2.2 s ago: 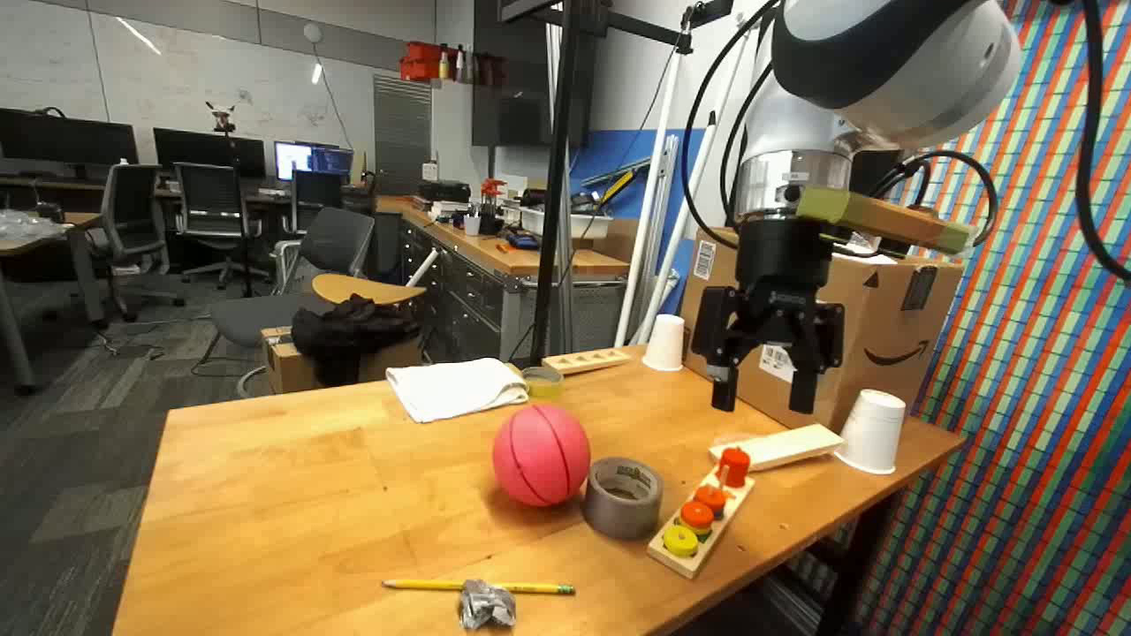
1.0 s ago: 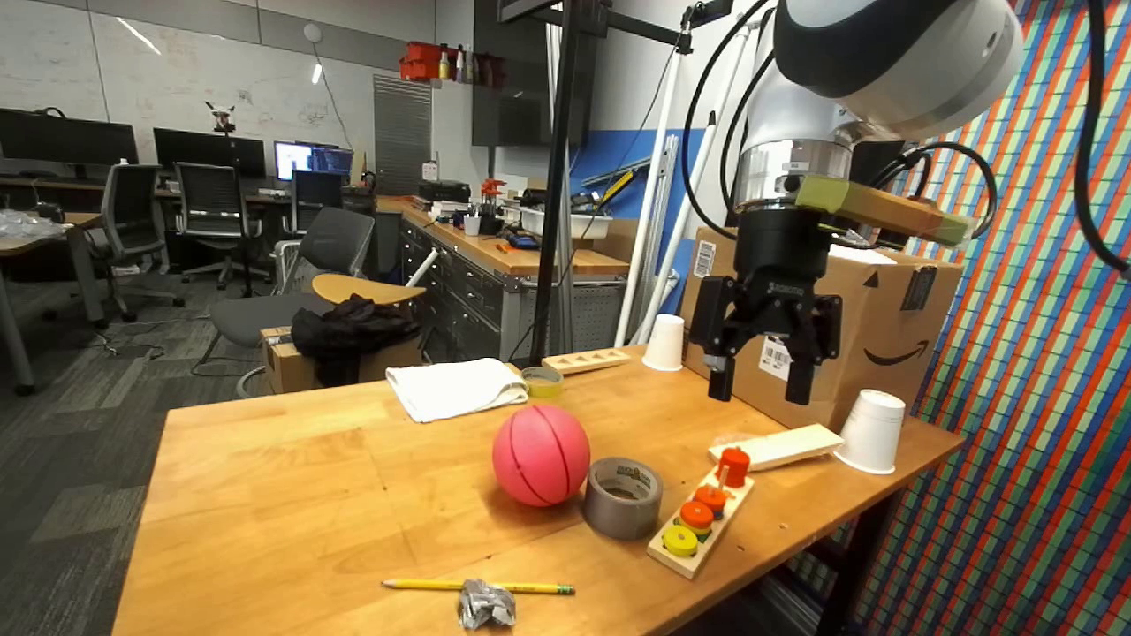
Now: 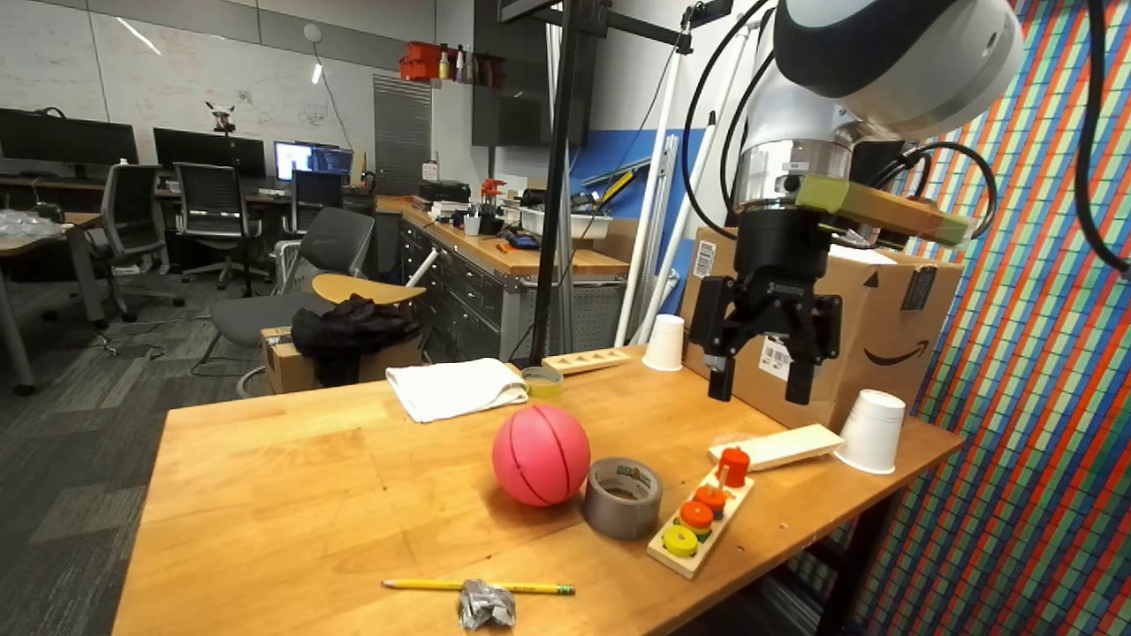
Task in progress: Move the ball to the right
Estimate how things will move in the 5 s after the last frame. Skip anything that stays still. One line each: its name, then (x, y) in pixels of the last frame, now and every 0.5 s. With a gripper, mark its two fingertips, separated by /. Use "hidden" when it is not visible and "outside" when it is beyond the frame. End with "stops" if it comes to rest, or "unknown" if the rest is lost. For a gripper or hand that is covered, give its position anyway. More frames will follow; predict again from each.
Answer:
pink mini basketball: (541, 456) (541, 456) (541, 456) (541, 456) (541, 456) (541, 456) (541, 456) (541, 456) (543, 455) (560, 445) (595, 433)
gray duct tape roll: (622, 496) (622, 496) (622, 496) (622, 496) (622, 496) (622, 496) (622, 496) (622, 496) (622, 496) (629, 496) (647, 496)
gripper: (796, 401)/(725, 400) (789, 419)/(720, 421) (683, 451)/(615, 481) (535, 428)/(451, 474) (437, 416)/(354, 452) (431, 477)/(350, 511) (428, 483)/(350, 523) (461, 505)/(400, 555) (475, 502)/(420, 548) (516, 464)/(467, 495) (608, 402)/(569, 432)

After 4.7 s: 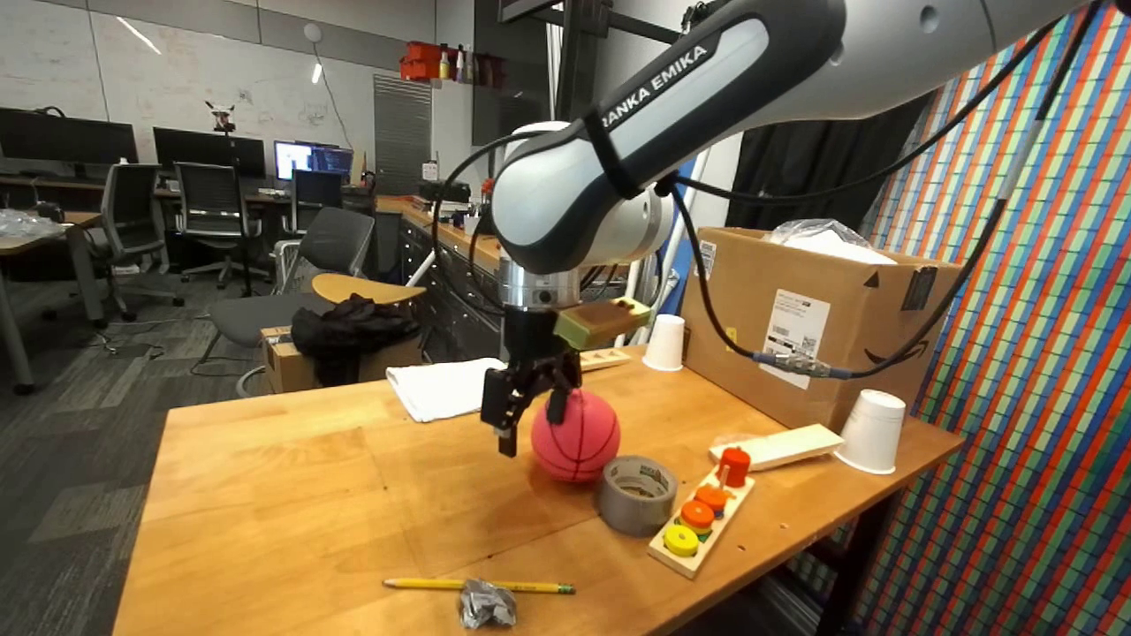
pink mini basketball: (576, 436) (611, 430) (609, 428) (605, 433) (593, 439) (574, 449) (556, 464) (570, 454) (617, 426) (647, 427) (651, 429)
gripper: (554, 428)/(510, 455) (642, 410)/(602, 443) (684, 444)/(637, 484) (611, 453)/(548, 487) (543, 460)/(472, 492) (480, 443)/(408, 472) (458, 506)/(385, 536) (519, 459)/(467, 494) (593, 315)/(551, 353) (601, 365)/(553, 409) (611, 441)/(558, 485)

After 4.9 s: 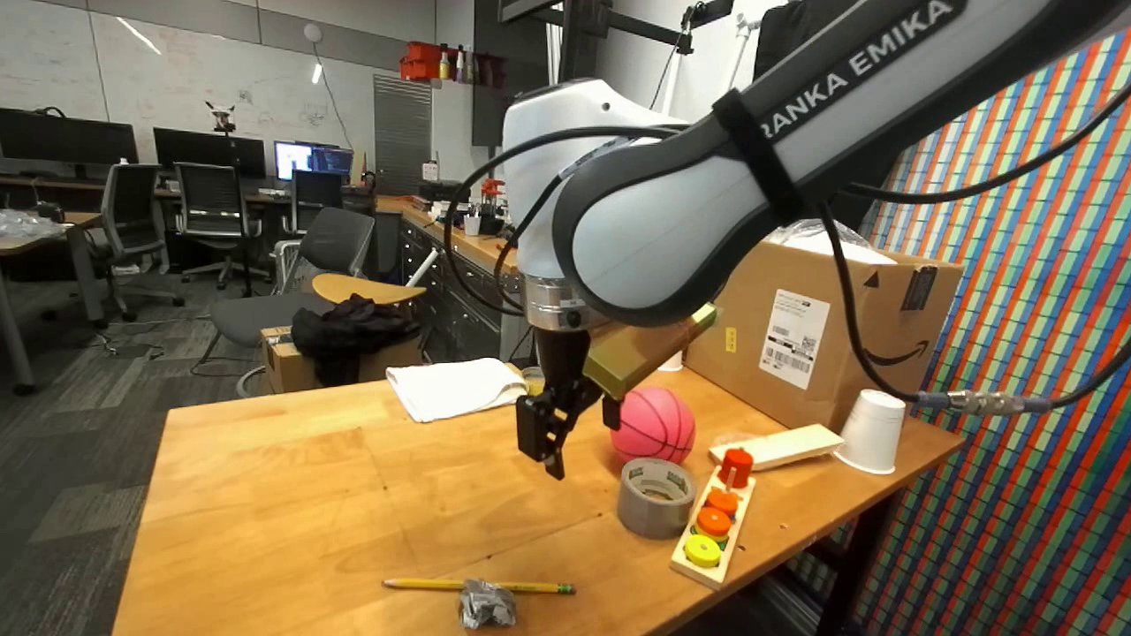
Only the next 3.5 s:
pink mini basketball: (652, 429) (647, 429) (645, 429) (650, 429) (681, 414) (718, 403) (758, 403) (730, 409)
gripper: (609, 426)/(558, 471) (611, 457)/(558, 494) (606, 460)/(558, 489) (636, 436)/(598, 465) (679, 347)/(639, 385) (666, 372)/(614, 419) (647, 421)/(592, 470) (640, 447)/(584, 493)

